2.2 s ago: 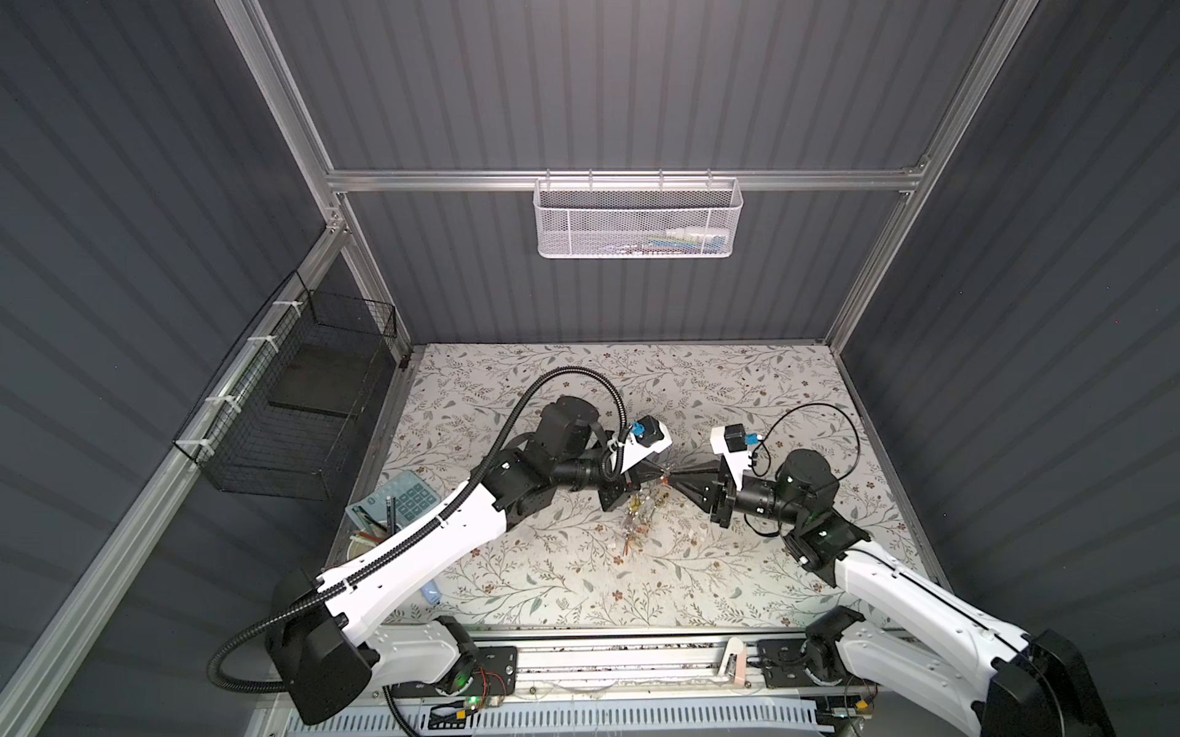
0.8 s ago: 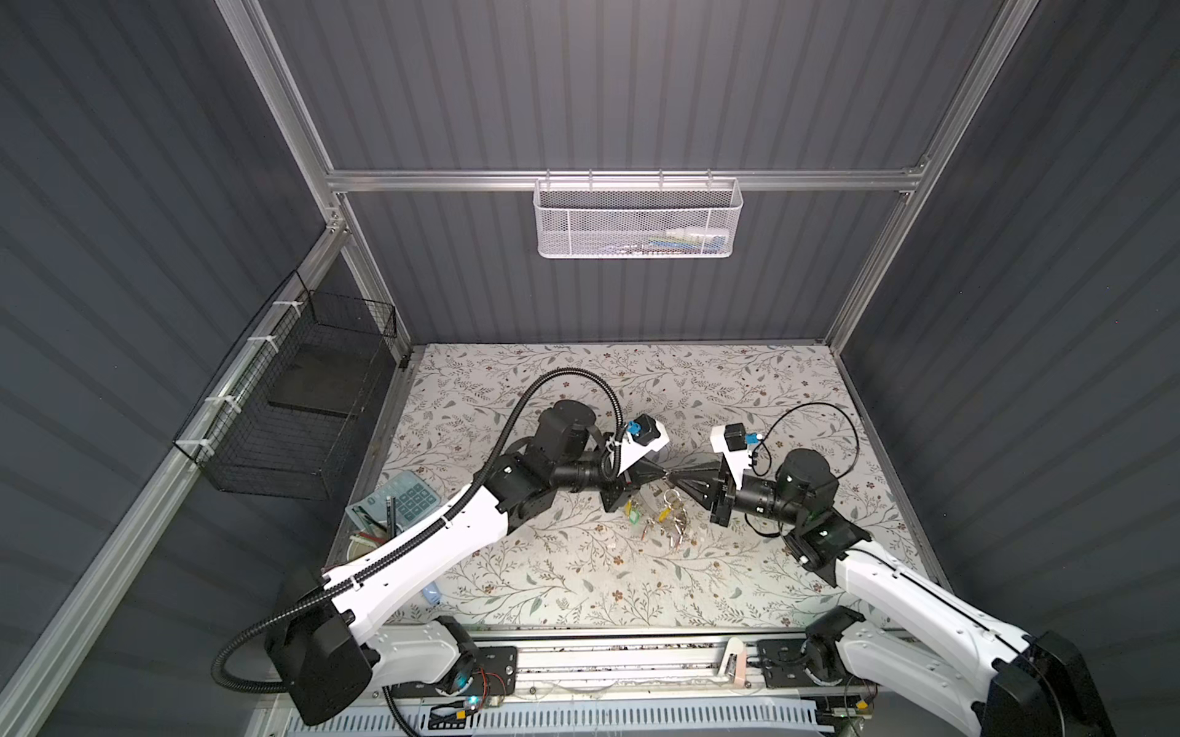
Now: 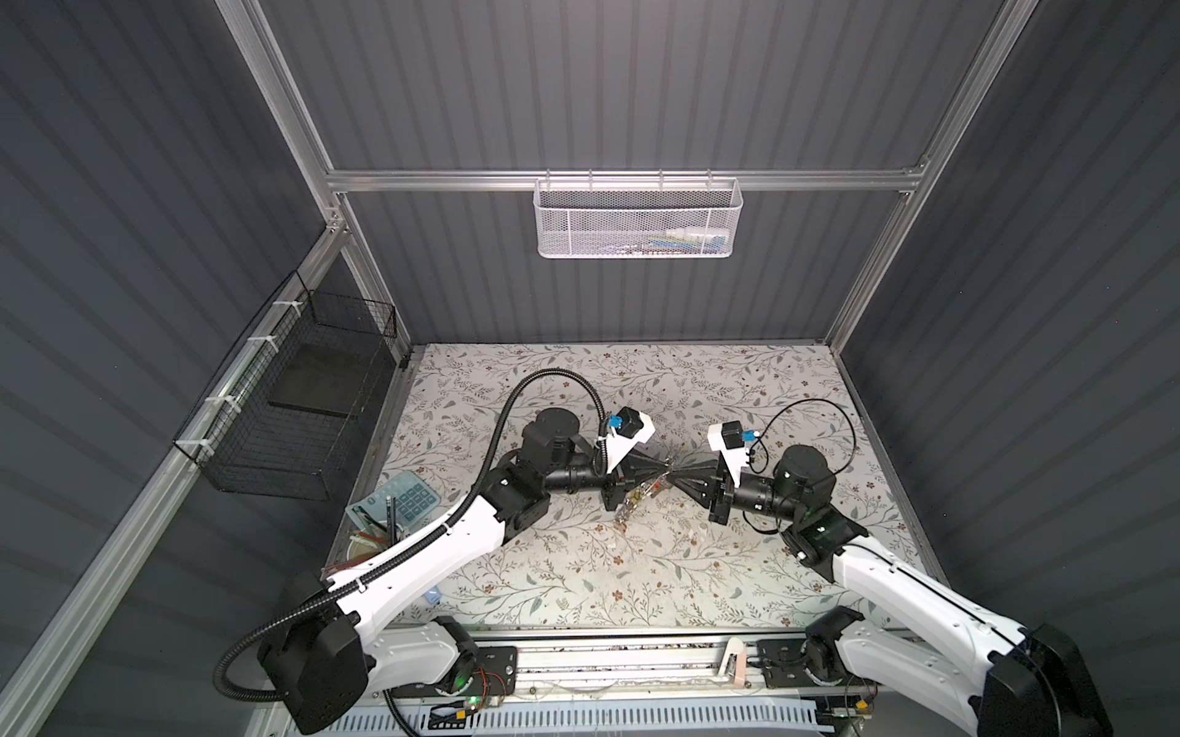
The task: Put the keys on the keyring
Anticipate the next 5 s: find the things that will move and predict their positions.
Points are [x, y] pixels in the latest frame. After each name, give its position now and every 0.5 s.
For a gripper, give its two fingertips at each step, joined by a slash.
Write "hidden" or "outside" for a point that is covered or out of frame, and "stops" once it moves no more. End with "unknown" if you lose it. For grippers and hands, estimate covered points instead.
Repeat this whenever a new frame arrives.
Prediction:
large metal keyring with tagged keys: [642, 492] [642, 492] [643, 494] [643, 494] [645, 502] [649, 515] [651, 512] [658, 510] [650, 511] stops

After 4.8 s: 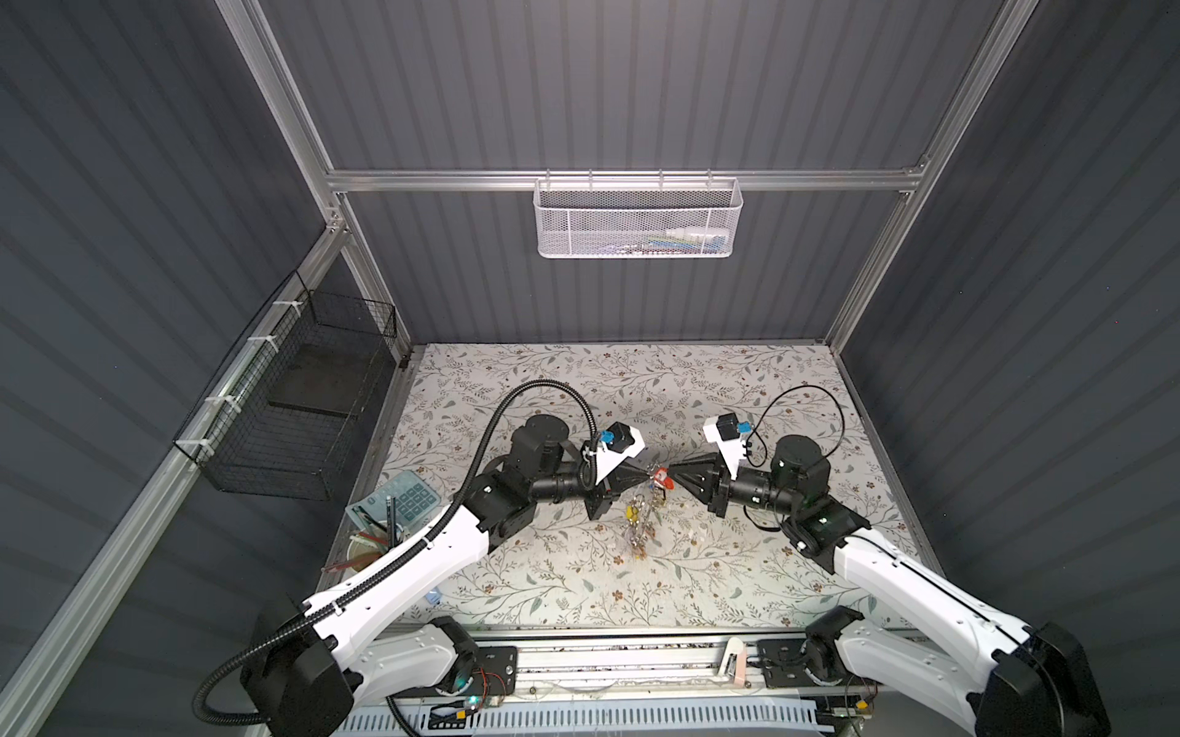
large metal keyring with tagged keys: [642, 510] [649, 500] [657, 490] [669, 469] [642, 471] [615, 479] stops
robot's left gripper: [647, 476]/[647, 476] [647, 476]/[647, 476] [663, 458]/[663, 459] [675, 430]/[675, 431] [613, 451]/[613, 451] [563, 430]/[586, 436] [486, 441]/[533, 430] [454, 448]/[499, 437] [449, 456]/[493, 450] stops
robot's right gripper: [667, 472]/[670, 467] [675, 463]/[685, 451] [694, 451]/[720, 438] [701, 446]/[732, 435] [701, 446]/[732, 435] [702, 446]/[733, 435] [734, 431]/[778, 431] [794, 442]/[843, 460] [783, 442]/[832, 455] [784, 430]/[831, 441] [779, 431]/[825, 441]

